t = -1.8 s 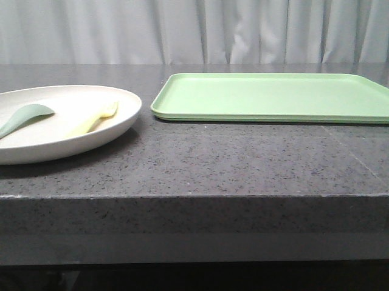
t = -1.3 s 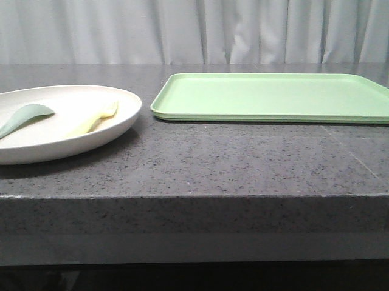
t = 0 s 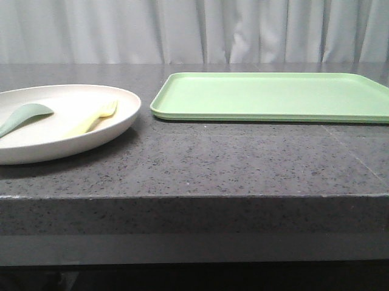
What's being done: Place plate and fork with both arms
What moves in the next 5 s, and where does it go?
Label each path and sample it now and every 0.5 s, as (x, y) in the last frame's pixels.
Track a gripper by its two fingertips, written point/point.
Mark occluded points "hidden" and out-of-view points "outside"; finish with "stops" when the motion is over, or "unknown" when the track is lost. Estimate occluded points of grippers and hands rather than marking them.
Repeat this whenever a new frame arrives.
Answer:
cream round plate: (61, 124) (61, 124) (61, 124) (61, 124) (61, 124) (61, 124) (60, 124) (57, 124) (58, 88) (100, 60) (217, 59)
yellow plastic fork: (92, 119) (92, 119) (92, 119) (92, 119) (92, 119) (92, 119) (91, 119) (88, 119) (90, 91) (142, 64) (256, 61)
grey-green spoon: (23, 119) (23, 119) (23, 119) (23, 119) (23, 119) (23, 119) (22, 119) (20, 118) (22, 82) (69, 57) (185, 59)
robot's left gripper: outside outside outside outside outside outside outside outside outside (6, 38)/(7, 37) (148, 56)/(149, 55)

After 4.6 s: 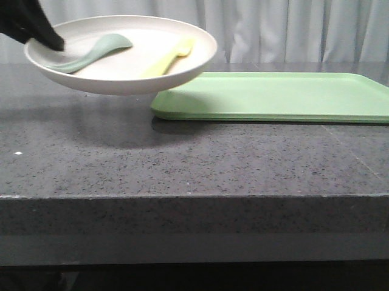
cream round plate: (121, 55) (252, 60) (276, 59) (283, 75) (288, 89) stops
yellow plastic fork: (168, 58) (288, 62) (306, 59) (312, 76) (317, 90) stops
grey-green spoon: (92, 53) (218, 60) (246, 62) (254, 75) (261, 86) stops
robot's left gripper: (45, 44)/(47, 43) (175, 56)/(176, 55) (205, 65)/(206, 64) (213, 66)/(220, 61) (200, 58)/(218, 45) (199, 2)/(200, 1) (111, 18)/(111, 18) (31, 8)/(31, 8) outside outside outside

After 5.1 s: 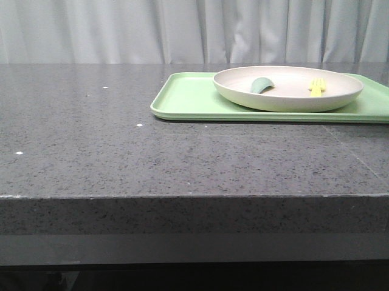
yellow plastic fork: (317, 90) (317, 90) (316, 90) (310, 85) (346, 35) (360, 63) (373, 91) (376, 96) stops
robot's right gripper: outside (305, 62)/(335, 67) (299, 88)/(327, 92) (310, 85)/(315, 86) (351, 31)/(357, 32) (383, 84)/outside (377, 79)/outside outside outside outside outside

